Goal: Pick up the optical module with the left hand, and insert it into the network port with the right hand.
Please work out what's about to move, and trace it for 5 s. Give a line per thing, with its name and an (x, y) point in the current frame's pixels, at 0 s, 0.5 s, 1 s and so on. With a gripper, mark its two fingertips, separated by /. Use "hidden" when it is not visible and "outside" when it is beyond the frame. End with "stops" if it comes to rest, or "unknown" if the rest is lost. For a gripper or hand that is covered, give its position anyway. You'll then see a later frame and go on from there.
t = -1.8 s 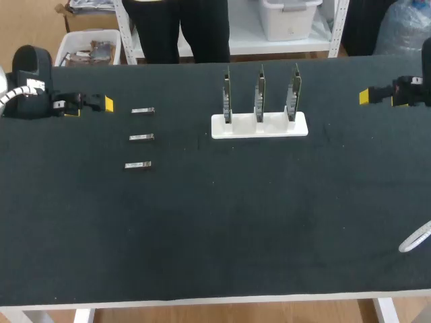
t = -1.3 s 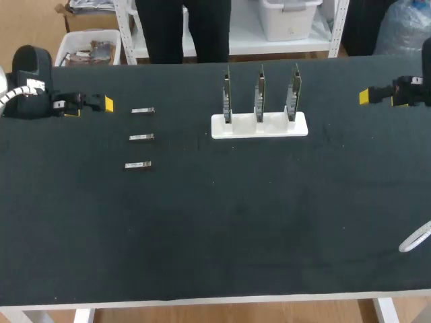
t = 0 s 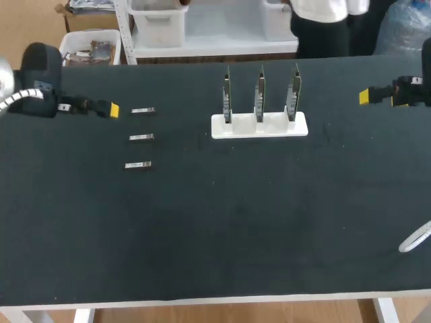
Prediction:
robot's left gripper: (83, 109)/(114, 112) (100, 125)/(128, 132) (100, 120)/(127, 129) (129, 119)/(146, 141) (124, 119)/(138, 141) (131, 128)/(142, 152) (119, 140)/(129, 161) (115, 145)/(125, 167) (117, 131)/(123, 159) (116, 144)/(123, 170) (128, 148)/(134, 174)

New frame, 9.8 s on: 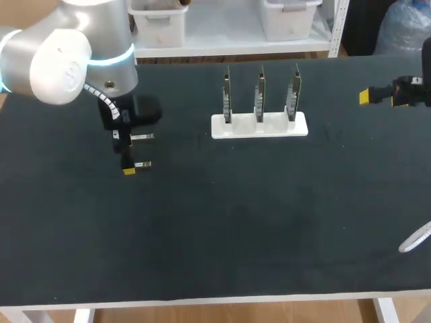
silver optical module: (138, 165) (138, 165) (138, 165) (138, 165) (139, 162) (149, 155) (147, 145) (145, 125) (143, 103) (153, 96) (154, 100)
robot's left gripper: (128, 145)/(130, 171) (126, 149)/(128, 174) (127, 149)/(129, 174) (126, 151)/(128, 175) (127, 159)/(128, 168) (134, 161)/(134, 165) (137, 146)/(137, 150) (135, 149)/(134, 153) (135, 110)/(134, 114) (147, 102)/(146, 107) (148, 105)/(148, 110)

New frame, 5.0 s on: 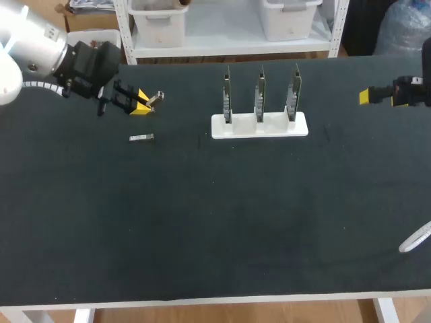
silver optical module: (154, 100) (191, 98) (213, 67) (212, 70) (214, 67) (216, 64) (218, 69) (222, 61) (230, 59) (232, 57) (234, 56)
robot's left gripper: (148, 105)/(148, 110) (184, 103)/(183, 108) (209, 74)/(208, 78) (211, 76)/(210, 81) (218, 75)/(217, 80) (218, 75)/(217, 80) (216, 76)/(215, 80) (222, 67)/(221, 72) (229, 66)/(229, 71) (230, 65)/(230, 69) (234, 63)/(234, 68)

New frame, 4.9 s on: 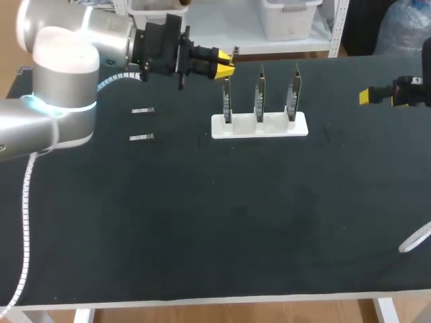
silver optical module: (234, 57) (235, 55) (235, 53) (235, 51) (239, 50) (242, 53) stops
robot's left gripper: (233, 64)/(233, 69) (235, 62)/(235, 67) (235, 61)/(235, 66) (235, 61)/(235, 66) (238, 59)/(237, 64) (241, 63)/(241, 67) stops
robot's right gripper: (362, 100)/(392, 102) (362, 100)/(392, 102) (362, 100)/(392, 102) (362, 100)/(392, 102) (362, 100)/(392, 102) (362, 100)/(392, 102) (362, 100)/(392, 102) (362, 100)/(392, 102) (361, 82)/(390, 83) (342, 74)/(369, 60) (320, 83)/(343, 67)

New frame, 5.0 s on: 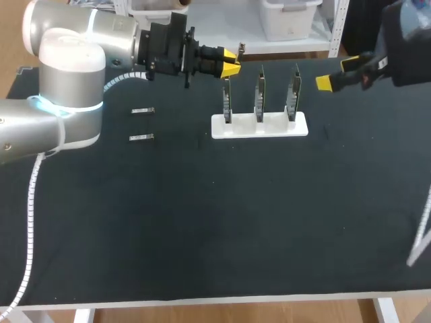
robot's right gripper: (320, 83)/(343, 67) (319, 83)/(338, 68) (310, 78)/(323, 58) (291, 69)/(296, 42) (269, 68)/(268, 42) (270, 67)/(266, 42) (256, 67)/(249, 37) (242, 62)/(234, 32) stops

